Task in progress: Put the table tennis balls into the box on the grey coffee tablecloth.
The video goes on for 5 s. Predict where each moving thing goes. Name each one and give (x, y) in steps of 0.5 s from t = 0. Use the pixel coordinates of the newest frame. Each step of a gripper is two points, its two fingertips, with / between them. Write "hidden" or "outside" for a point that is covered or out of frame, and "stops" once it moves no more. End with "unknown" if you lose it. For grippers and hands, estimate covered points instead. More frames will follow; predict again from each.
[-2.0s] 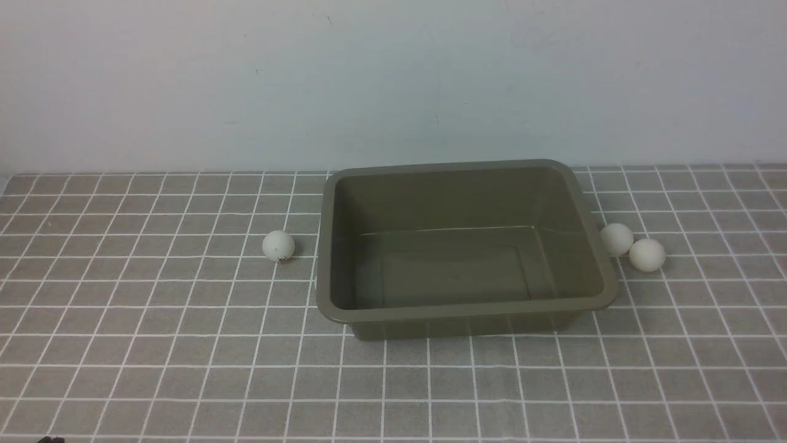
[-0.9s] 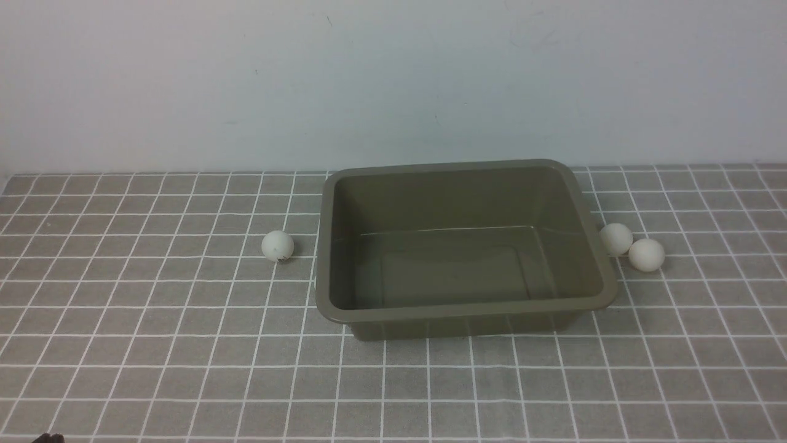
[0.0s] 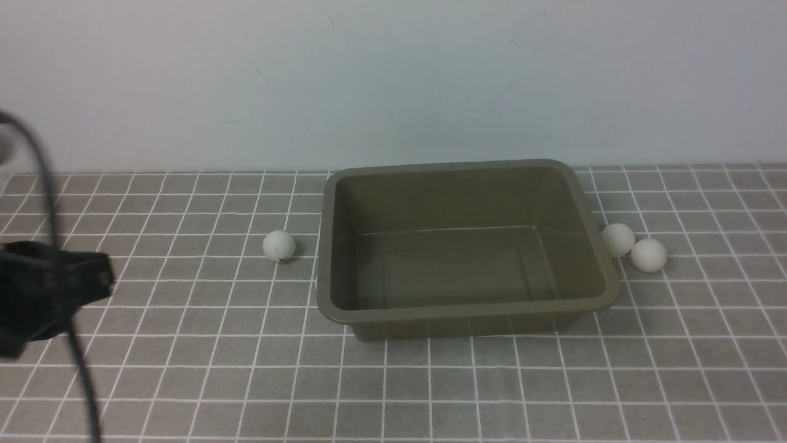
olive green plastic box: (465, 249) (465, 249) (465, 249) (465, 249) (465, 249) (465, 249) (465, 249) (475, 248) (488, 247) (496, 246) (496, 246)
white table tennis ball: (278, 245) (278, 245) (276, 238) (274, 232) (291, 226) (376, 233) (412, 279) (446, 286) (479, 284) (500, 282) (497, 277)
white table tennis ball: (616, 239) (616, 239) (616, 239) (616, 239) (616, 239) (616, 239) (616, 239) (626, 238) (638, 237) (654, 238) (673, 241)
robot's left gripper: (104, 270)/(104, 270) (221, 257)/(221, 257) (261, 229)/(262, 229) (268, 240)/(303, 244) (278, 195)/(305, 198) (330, 202)/(368, 214) (217, 283)/(217, 283) (286, 270)/(309, 278) (320, 261)/(352, 279) (308, 282)/(327, 294) (367, 215)/(394, 225)

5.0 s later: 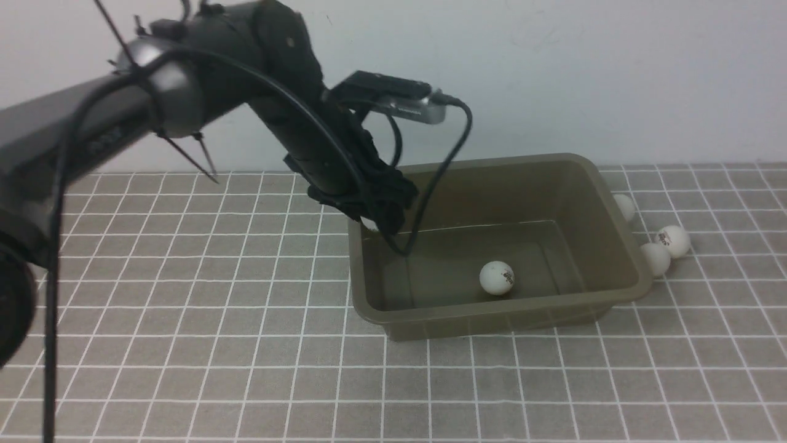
olive green plastic box: (496, 246) (446, 249) (393, 251) stops
white table tennis ball: (497, 277) (469, 280) (425, 273) (402, 263) (390, 258) (394, 259) (402, 261) (408, 265) (405, 267) stops
white table tennis ball: (375, 217) (362, 279) (309, 280) (314, 282) stops
white table tennis ball: (673, 241) (682, 249) (685, 253) (685, 253) (685, 253) (663, 240) (552, 172) (450, 251) (442, 259) (441, 265) (443, 271)
white table tennis ball: (653, 258) (651, 258) (651, 258) (651, 258) (651, 258) (651, 258) (651, 258) (651, 258) (651, 258) (644, 247) (544, 218)
robot's left gripper: (367, 215)/(394, 225) (343, 255)/(379, 272) (298, 212)/(302, 214) (245, 238)/(245, 238) (224, 376)/(224, 376) (217, 374)/(217, 374) (215, 371)/(215, 371) (214, 377)/(214, 377) (206, 380)/(206, 380) (208, 372)/(208, 372) (209, 368)/(209, 368)
robot's right gripper: outside outside outside outside (688, 216)/(728, 226) (666, 244)/(704, 257) (609, 107)/(637, 121) (450, 157)/(495, 160) (638, 198)/(672, 200) (631, 266)/(671, 265) (507, 181)/(537, 180)

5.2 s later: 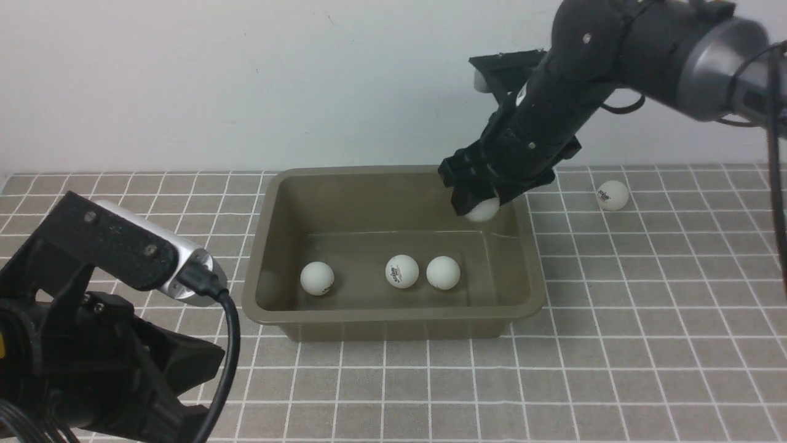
white table tennis ball: (402, 271) (350, 267) (338, 268) (356, 280) (392, 294) (403, 297) (394, 290) stops
white table tennis ball: (443, 273) (427, 301) (424, 314) (434, 313) (442, 309) (444, 312) (444, 311) (438, 309) (432, 308) stops
white table tennis ball: (481, 204) (382, 241) (314, 233) stops
white table tennis ball: (612, 194) (612, 194) (615, 194) (601, 139) (477, 219) (426, 267) (416, 265) (414, 258) (416, 254) stops
robot's left gripper: (211, 360)/(211, 360) (209, 371)/(209, 371) (201, 405)/(201, 405) (202, 410)/(202, 410) (203, 410)/(203, 410) (210, 384)/(210, 384) (226, 366)/(226, 366) (137, 348)/(137, 348) outside (31, 423)/(31, 423) outside
robot's right gripper: (462, 203)/(495, 196) (587, 158)/(637, 153) (591, 185)/(633, 188) (603, 143)/(635, 145) (456, 176)/(502, 168) outside outside outside outside stops

